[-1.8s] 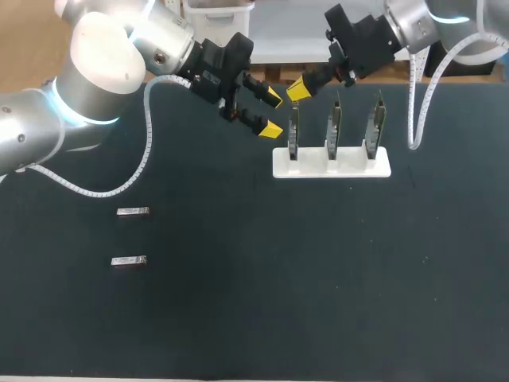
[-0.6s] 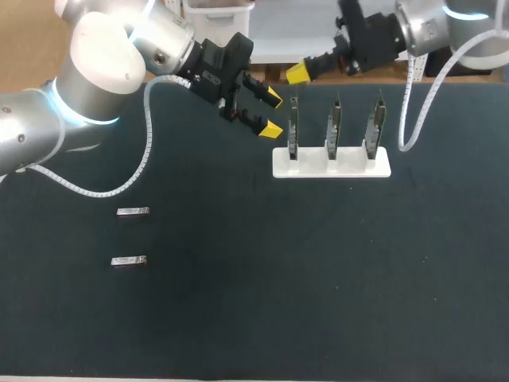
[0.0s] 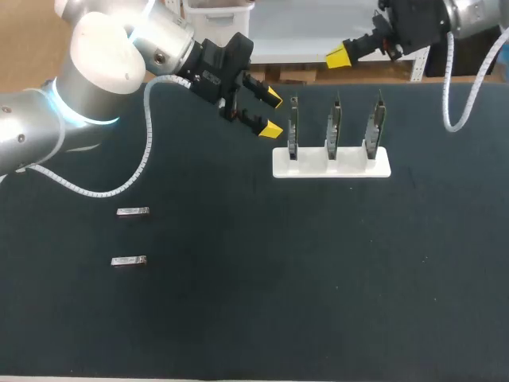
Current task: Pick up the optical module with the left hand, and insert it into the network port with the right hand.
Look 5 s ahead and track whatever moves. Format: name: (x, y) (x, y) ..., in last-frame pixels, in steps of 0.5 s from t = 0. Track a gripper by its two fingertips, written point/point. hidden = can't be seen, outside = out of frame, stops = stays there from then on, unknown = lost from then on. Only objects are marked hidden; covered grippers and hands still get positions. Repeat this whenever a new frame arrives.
robot's left gripper: (279, 105)/(279, 132) (279, 105)/(279, 132) (279, 105)/(278, 132) (279, 105)/(278, 132) (279, 105)/(279, 132) (279, 105)/(279, 132) (279, 105)/(279, 132) (279, 105)/(279, 132) (261, 99)/(261, 128) (208, 106)/(205, 142) (162, 148)/(159, 187)
robot's right gripper: (328, 62)/(328, 62) (354, 78)/(354, 78) (359, 95)/(359, 95) (354, 96)/(354, 96) (351, 97)/(351, 97) (351, 98)/(350, 93) (354, 107)/(348, 85) stops

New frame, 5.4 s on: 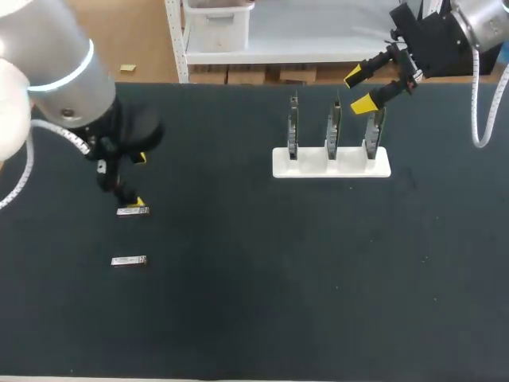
small silver optical module: (133, 212) (133, 212) (133, 212) (133, 212) (133, 212) (133, 212) (133, 212) (134, 212) (141, 201) (162, 157) (209, 108)
robot's left gripper: (141, 163)/(138, 203) (127, 182)/(123, 219) (124, 192)/(119, 228) (123, 199)/(118, 234) (127, 200)/(122, 233) (128, 199)/(124, 233) (127, 203)/(123, 237) (125, 216)/(124, 224) (132, 205)/(132, 210) (151, 159)/(151, 164) (182, 83)/(184, 88)

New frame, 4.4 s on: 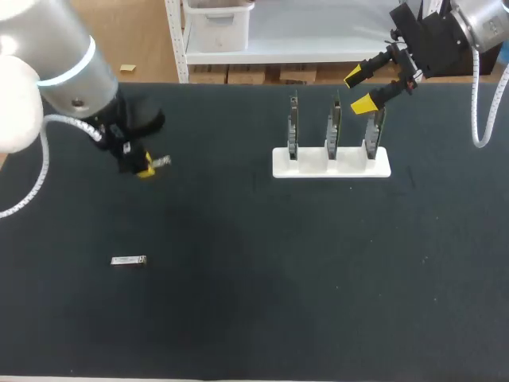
small silver optical module: (156, 164) (203, 115) (249, 66) (296, 40) (330, 50) (342, 61) (342, 69) (341, 73) (341, 77) stops
robot's left gripper: (148, 168)/(148, 173) (174, 92)/(176, 96) (240, 48)/(242, 52) (301, 47)/(302, 52) (335, 60)/(336, 65) (344, 70)/(345, 75) (343, 76)/(344, 81) (340, 81)/(341, 85) (342, 84)/(343, 88) stops

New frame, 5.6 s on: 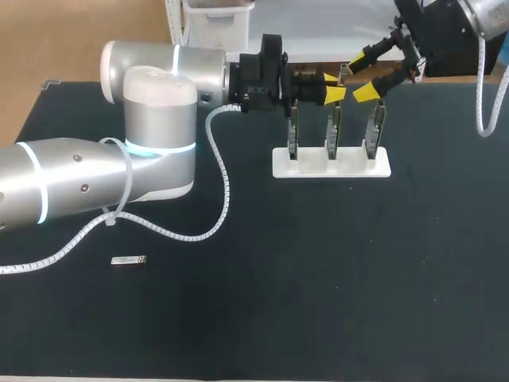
robot's left gripper: (342, 87)/(343, 92) (342, 87)/(343, 92) (342, 87)/(343, 92) (342, 87)/(343, 92) (342, 87)/(343, 92) (342, 87)/(343, 92) (342, 87)/(343, 92) (341, 79)/(345, 100) (334, 77)/(339, 109) (330, 81)/(335, 115) (325, 90)/(332, 122)
robot's right gripper: (356, 95)/(351, 69) (357, 88)/(350, 62) (349, 88)/(343, 62) (345, 85)/(338, 59) (343, 84)/(337, 58) (340, 79)/(336, 62) (339, 74)/(338, 70) stops

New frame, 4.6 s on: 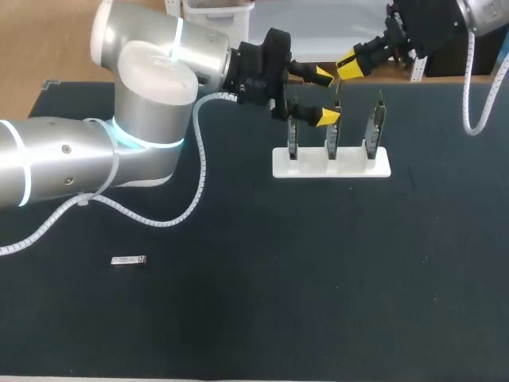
robot's left gripper: (330, 83)/(335, 116) (324, 92)/(331, 125) (324, 94)/(330, 126) stops

